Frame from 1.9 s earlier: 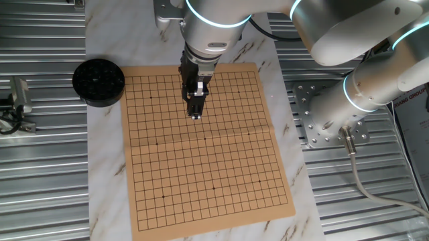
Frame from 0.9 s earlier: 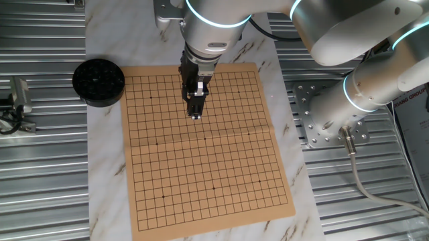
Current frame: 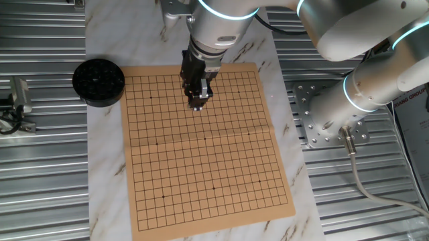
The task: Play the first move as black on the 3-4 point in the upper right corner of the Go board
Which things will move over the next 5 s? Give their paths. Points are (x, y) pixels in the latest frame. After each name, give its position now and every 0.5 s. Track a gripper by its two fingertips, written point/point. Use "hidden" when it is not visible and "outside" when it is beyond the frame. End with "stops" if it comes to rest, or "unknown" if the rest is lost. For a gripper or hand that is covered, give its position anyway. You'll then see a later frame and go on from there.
gripper: (190, 106)/(185, 84) (187, 99)/(186, 94) (186, 96)/(186, 96) (186, 96)/(186, 96) (185, 97)/(185, 97) (185, 97)/(185, 97) (186, 96)/(186, 96) (185, 97)/(185, 97) (185, 96)/(185, 96) (182, 93)/(182, 93) (175, 92)/(175, 92)

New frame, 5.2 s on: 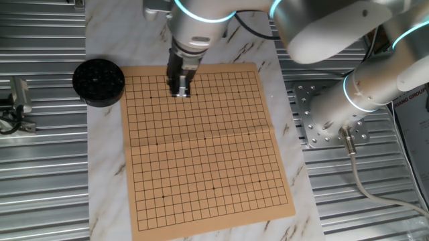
gripper: (171, 91)/(171, 91) (165, 90)/(165, 90) (160, 88)/(160, 88) (155, 89)/(155, 89) stops

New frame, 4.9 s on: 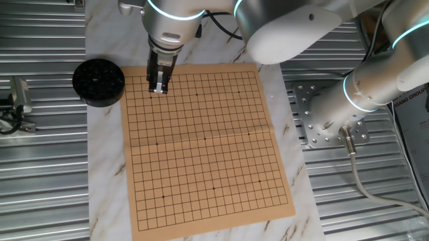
gripper: (153, 88)/(153, 88) (154, 88)/(154, 88) (154, 88)/(154, 88) (154, 88)/(154, 88) (142, 93)/(142, 93) (131, 91)/(131, 91) (120, 86)/(120, 86) (108, 82)/(108, 82) (107, 81)/(107, 81) (102, 78)/(102, 78) (98, 76)/(98, 76)

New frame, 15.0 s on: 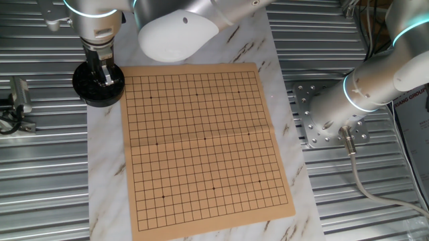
gripper: (102, 83)/(102, 82) (102, 83)/(102, 82) (100, 82)/(99, 81) (101, 82)/(101, 80) (102, 82)/(102, 81) (103, 85)/(103, 83) (103, 90)/(103, 88) (105, 95)/(104, 94) stops

